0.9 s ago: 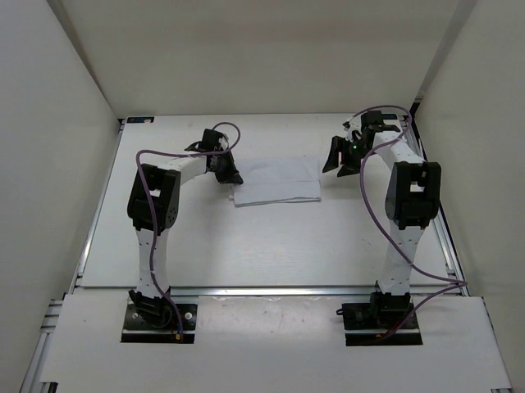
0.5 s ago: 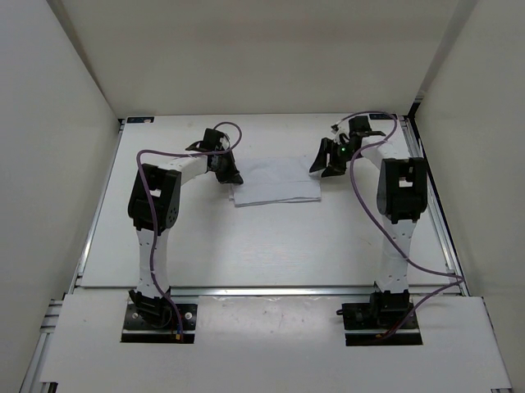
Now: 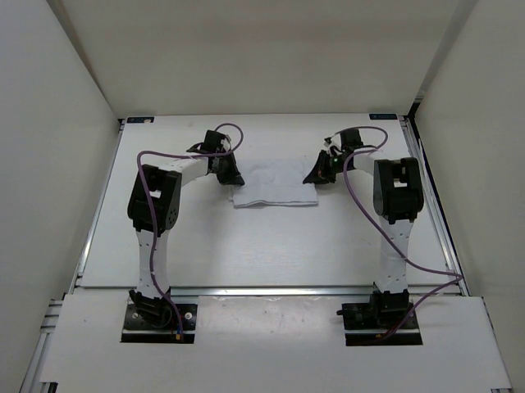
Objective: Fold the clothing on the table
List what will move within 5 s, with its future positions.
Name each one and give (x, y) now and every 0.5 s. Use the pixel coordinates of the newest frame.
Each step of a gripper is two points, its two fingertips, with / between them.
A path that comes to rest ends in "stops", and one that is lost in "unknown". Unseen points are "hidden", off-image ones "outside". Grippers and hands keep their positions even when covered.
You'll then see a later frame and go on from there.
white folded garment: (274, 183) (290, 186) (295, 187) (300, 187) (290, 190) (282, 194) (275, 195) (266, 195) (256, 197) stops
robot's left gripper: (244, 183)/(244, 183) (231, 177)/(239, 173) (248, 190)/(255, 187) (263, 191)/(263, 191) (265, 196)/(265, 196) (262, 198)/(262, 198) (261, 198)/(261, 198) (243, 198)/(243, 198) (232, 186)/(232, 186) (235, 170)/(235, 170) (265, 182)/(265, 182)
robot's right gripper: (305, 183)/(305, 183) (324, 187)/(324, 187) (337, 196)/(337, 196) (339, 189)/(339, 189) (292, 173)/(292, 173) (272, 185)/(276, 186) (276, 175)/(276, 175) (263, 184)/(263, 184) (254, 199)/(254, 199) (256, 199)/(256, 199) (267, 184)/(267, 184)

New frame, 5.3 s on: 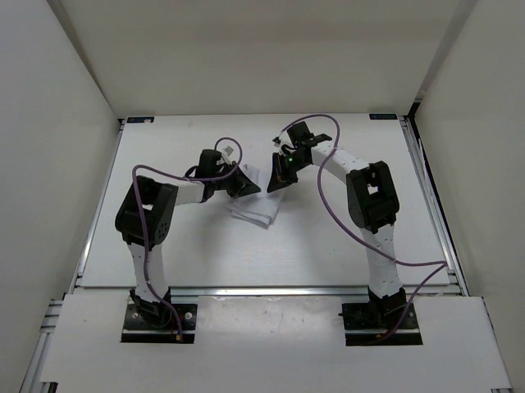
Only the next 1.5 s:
robot's left gripper: (260, 189)/(260, 189) (251, 194)/(251, 194) (235, 186)/(235, 186) (228, 178)/(228, 178)
robot's right gripper: (268, 191)/(268, 191) (270, 202)/(270, 202) (271, 204)/(271, 204) (276, 186)/(281, 187)

